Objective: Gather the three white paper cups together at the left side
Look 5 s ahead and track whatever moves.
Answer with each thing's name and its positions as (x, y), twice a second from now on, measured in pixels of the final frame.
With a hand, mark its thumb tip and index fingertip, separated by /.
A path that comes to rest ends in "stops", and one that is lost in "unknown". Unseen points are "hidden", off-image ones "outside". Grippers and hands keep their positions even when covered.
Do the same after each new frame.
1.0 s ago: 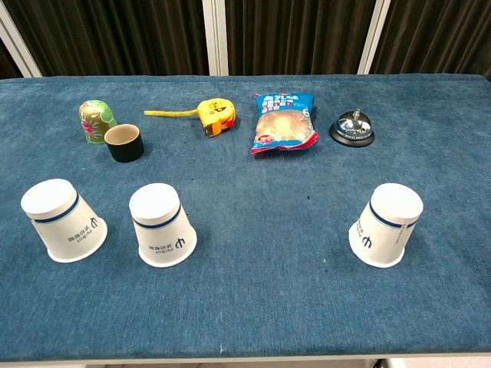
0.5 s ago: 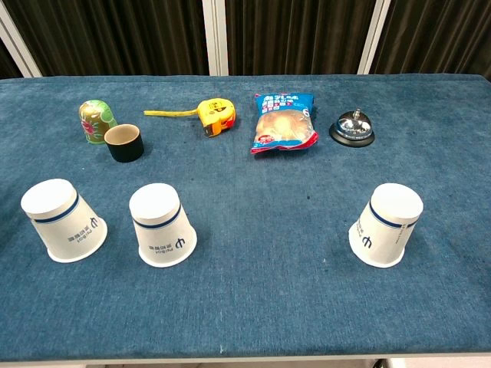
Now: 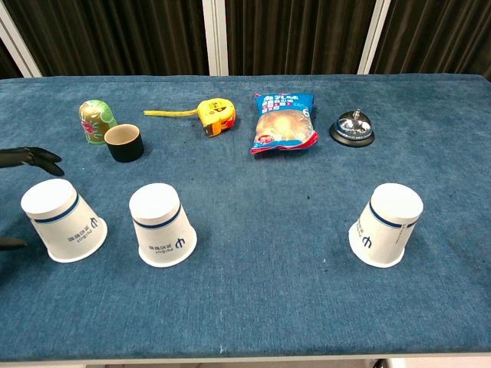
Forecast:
white paper cup with blue stripe: (64, 221) (64, 221) (65, 218) (96, 221) (102, 224) stops
white paper cup with blue stripe: (385, 225) (385, 225) (385, 225) (385, 225) (385, 225) (385, 225) (385, 225) (383, 222) (283, 131) (143, 141) (101, 169)
left robot hand: (26, 244)/(61, 159) (52, 241)/(81, 170) (60, 231)/(83, 176) (91, 236)/(110, 176) (99, 243)/(116, 181) (29, 213)/(49, 142) (0, 201)/(2, 130) outside outside outside outside
right robot hand: outside outside outside outside outside (489, 188)/(450, 107) (428, 241)/(364, 179) (406, 228)/(370, 196) (314, 131)/(268, 86) (161, 138)/(117, 96) (112, 166)/(66, 124)

